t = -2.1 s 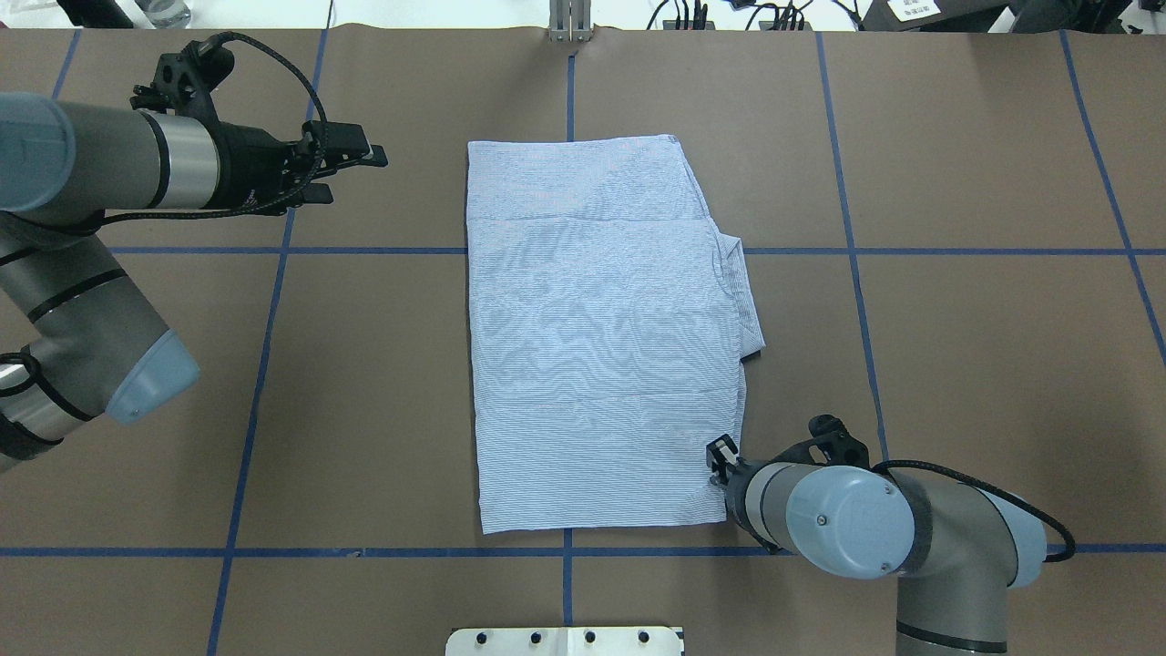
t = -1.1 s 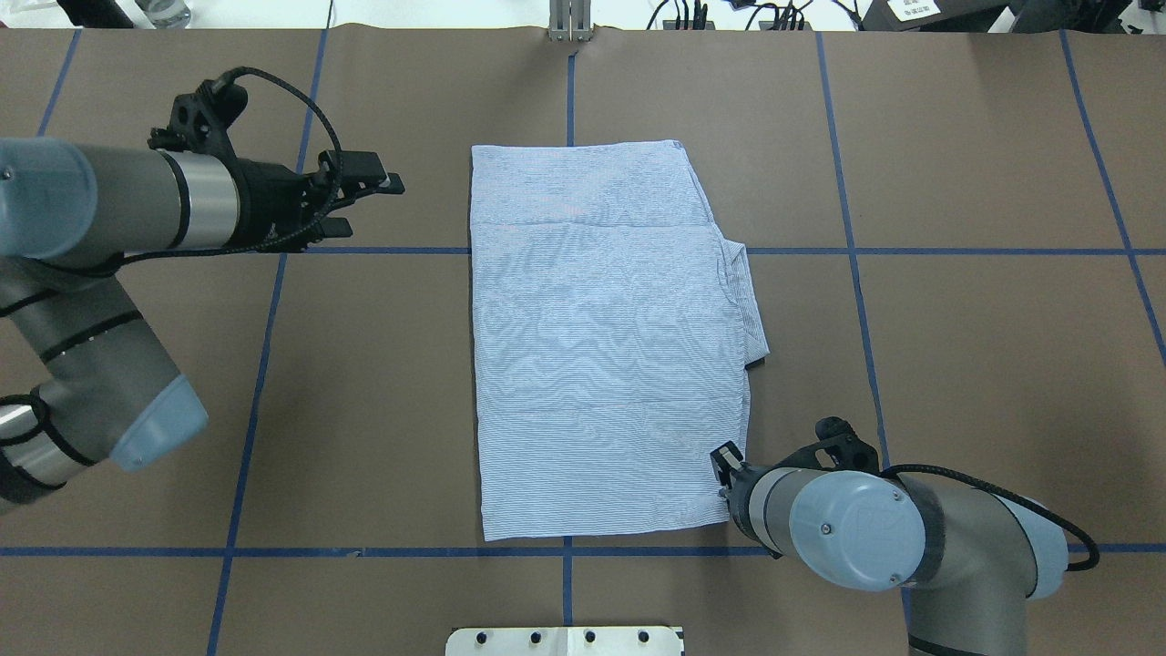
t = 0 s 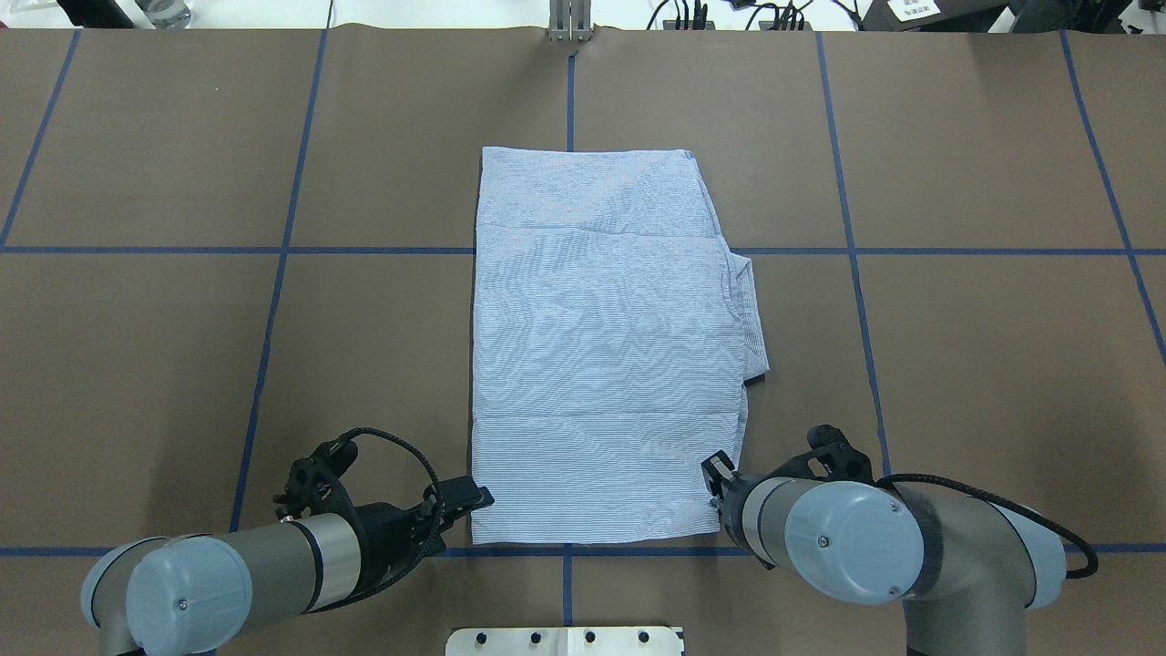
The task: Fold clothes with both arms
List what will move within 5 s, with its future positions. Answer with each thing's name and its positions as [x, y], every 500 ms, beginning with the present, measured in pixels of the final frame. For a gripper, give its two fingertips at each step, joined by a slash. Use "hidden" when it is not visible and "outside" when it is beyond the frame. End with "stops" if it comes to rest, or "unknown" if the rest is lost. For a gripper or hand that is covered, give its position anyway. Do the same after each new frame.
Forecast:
light blue striped shirt: [607, 350] [607, 350] [607, 350] [607, 350] [607, 350] [608, 343] [604, 302] [605, 270] [606, 252] [603, 237] [605, 228]
robot's left gripper: [444, 536]/[488, 494] [459, 541]/[501, 503] [471, 543]/[512, 508] [477, 542]/[512, 512] [488, 532]/[505, 517] [512, 513]/[513, 512] [507, 407]/[508, 406] [491, 291]/[492, 289] [489, 221]/[490, 220] [479, 177]/[480, 176] [480, 145]/[480, 144]
robot's right gripper: [718, 501]/[719, 503] [719, 497]/[720, 499] [719, 497]/[720, 498] [719, 496]/[721, 498] [720, 495]/[721, 497] [719, 467]/[720, 469] [715, 381]/[716, 383] [721, 279]/[722, 281] [717, 204]/[718, 206] [707, 153]/[708, 155] [696, 126]/[697, 127]

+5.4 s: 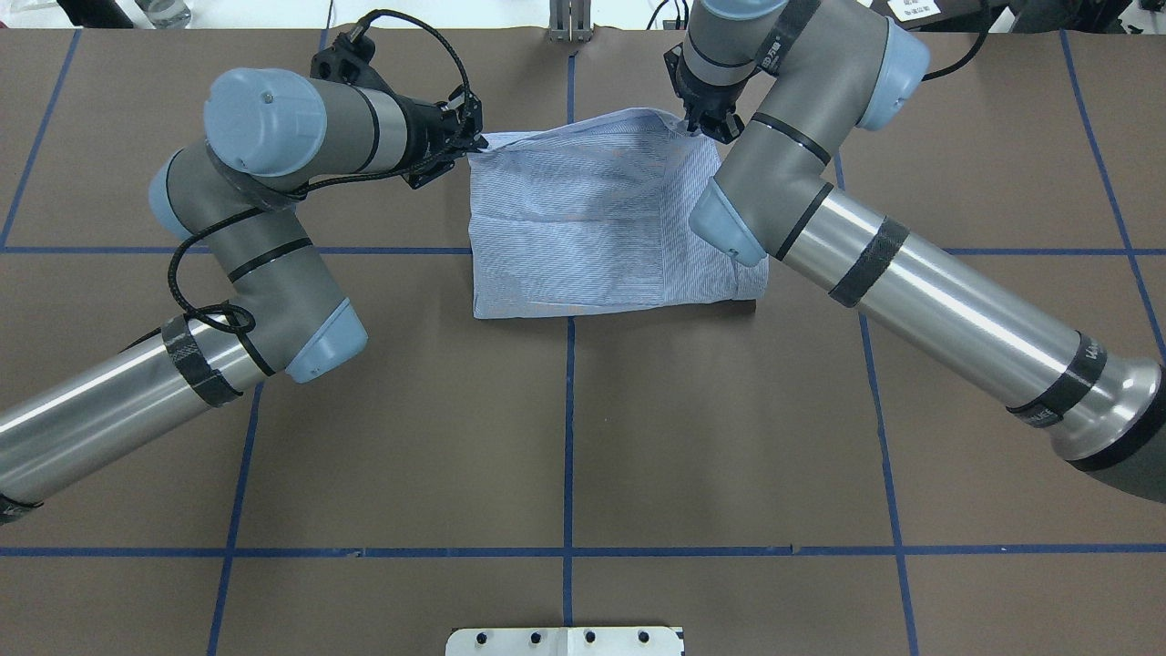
robot's left gripper: [480, 144]/[481, 143] [479, 138]/[480, 137] [447, 116]/[476, 83] [417, 126]/[459, 86] [291, 165]/[347, 156] [58, 179]/[118, 205] outside outside outside outside outside
robot's right gripper: [692, 123]/[693, 124] [679, 112]/[682, 116] [666, 53]/[695, 95] [704, 31]/[746, 82] [855, 56]/[916, 88] [1066, 80]/[1138, 89] outside outside outside outside outside

